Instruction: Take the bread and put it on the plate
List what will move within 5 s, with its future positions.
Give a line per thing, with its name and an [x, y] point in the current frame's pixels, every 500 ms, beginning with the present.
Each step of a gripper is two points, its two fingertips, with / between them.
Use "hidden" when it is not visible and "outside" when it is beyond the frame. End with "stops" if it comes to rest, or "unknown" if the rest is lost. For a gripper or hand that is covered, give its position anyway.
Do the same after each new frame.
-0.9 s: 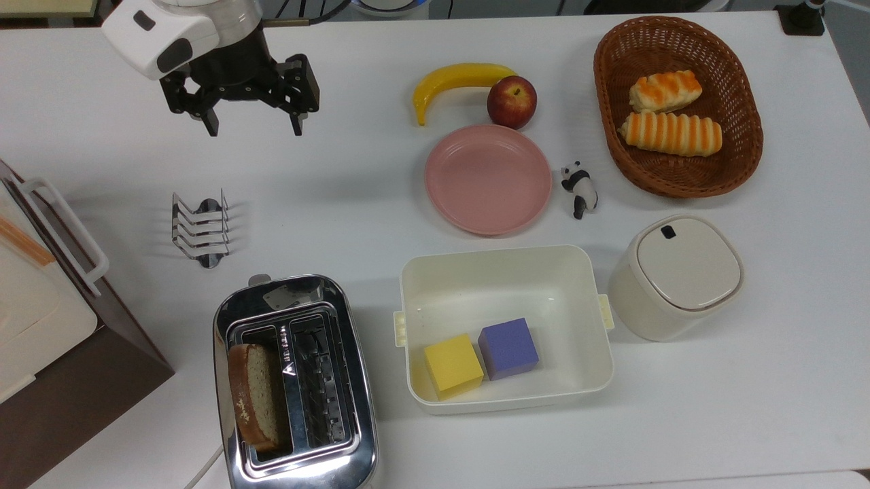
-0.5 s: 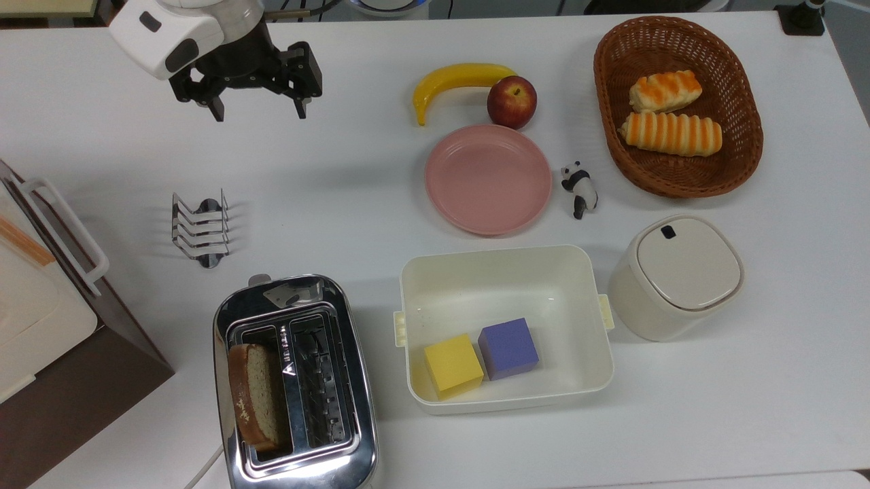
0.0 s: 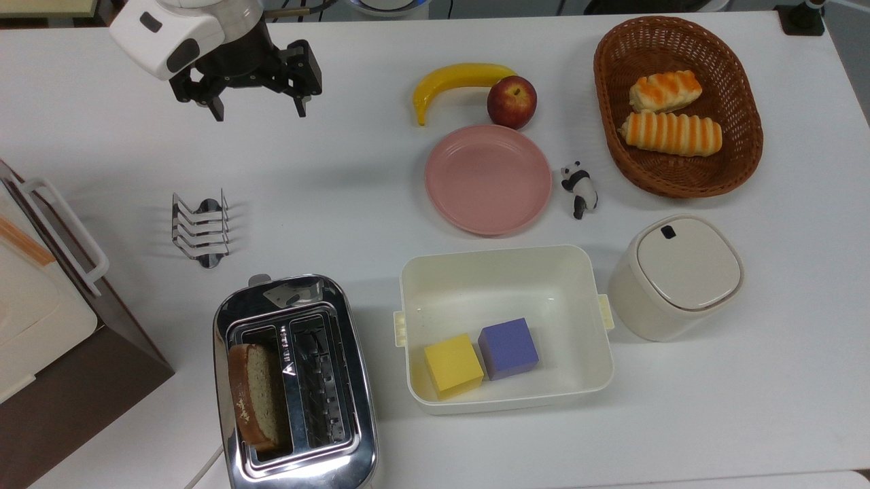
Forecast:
slice of brown bread: [261, 395] [261, 395] [261, 395] [261, 395] [261, 395] [261, 395] [261, 395] [261, 395] [258, 396] [251, 394] [227, 374]
gripper: [225, 116]/[300, 112] [227, 116]/[301, 112] [215, 138]/[293, 135] [206, 176]/[285, 176] [191, 238]/[273, 243] [181, 300]/[263, 306] [208, 345]/[281, 350] [227, 356]/[263, 359] [242, 359]/[249, 359] [234, 353]/[241, 354] [208, 322]/[216, 322]

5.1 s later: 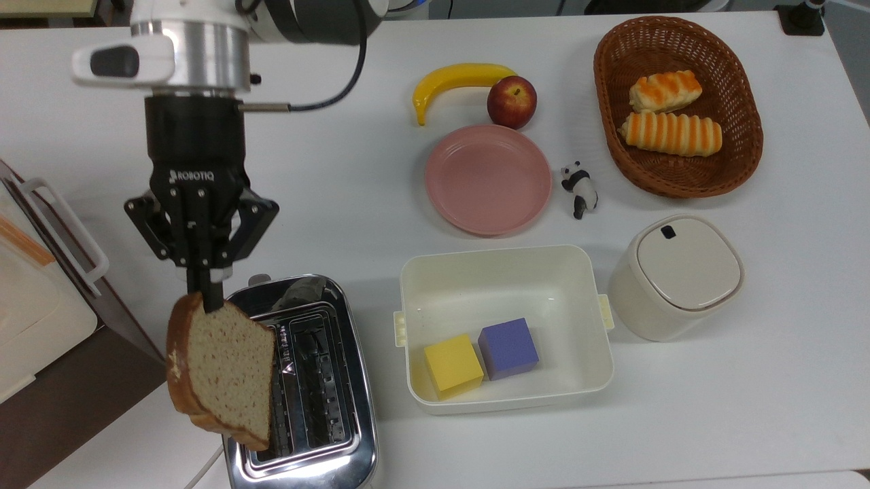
slice of brown bread: [222, 369] [246, 284] [346, 223] [414, 187] [450, 177] [477, 172] [501, 171] [514, 170] [522, 168] [514, 171] [483, 185]
gripper: [202, 311]/[210, 312] [218, 226]/[226, 226] [318, 179]/[325, 179] [398, 159]/[404, 158] [438, 158]/[444, 157] [473, 146]/[479, 145] [495, 152]/[501, 150] [506, 152]/[512, 150] [515, 149]/[521, 147] [502, 153]/[526, 145] [441, 165]/[503, 148]

